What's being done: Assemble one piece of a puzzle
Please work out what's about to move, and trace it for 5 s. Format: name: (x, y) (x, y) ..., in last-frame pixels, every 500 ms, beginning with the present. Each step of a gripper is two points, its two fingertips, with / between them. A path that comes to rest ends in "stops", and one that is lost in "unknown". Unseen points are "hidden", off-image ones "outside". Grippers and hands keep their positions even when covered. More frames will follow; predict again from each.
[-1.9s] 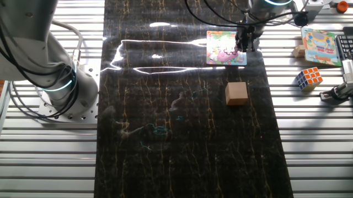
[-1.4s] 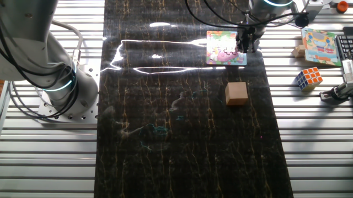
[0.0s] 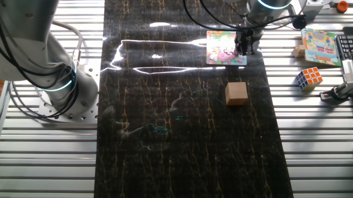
gripper: (237, 54)/(237, 54) (237, 54)/(237, 54) (237, 54)/(237, 54) (236, 54)/(236, 54) (236, 54)/(236, 54) (236, 55)/(236, 55) (237, 54)/(237, 54) (234, 52)/(234, 52) (228, 51)/(228, 51) stops

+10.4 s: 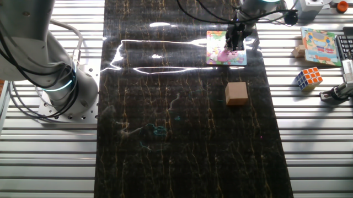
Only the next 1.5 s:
gripper: (228, 48)/(228, 51) (227, 51)/(227, 51) (231, 47)/(231, 47) (229, 39)/(229, 39)

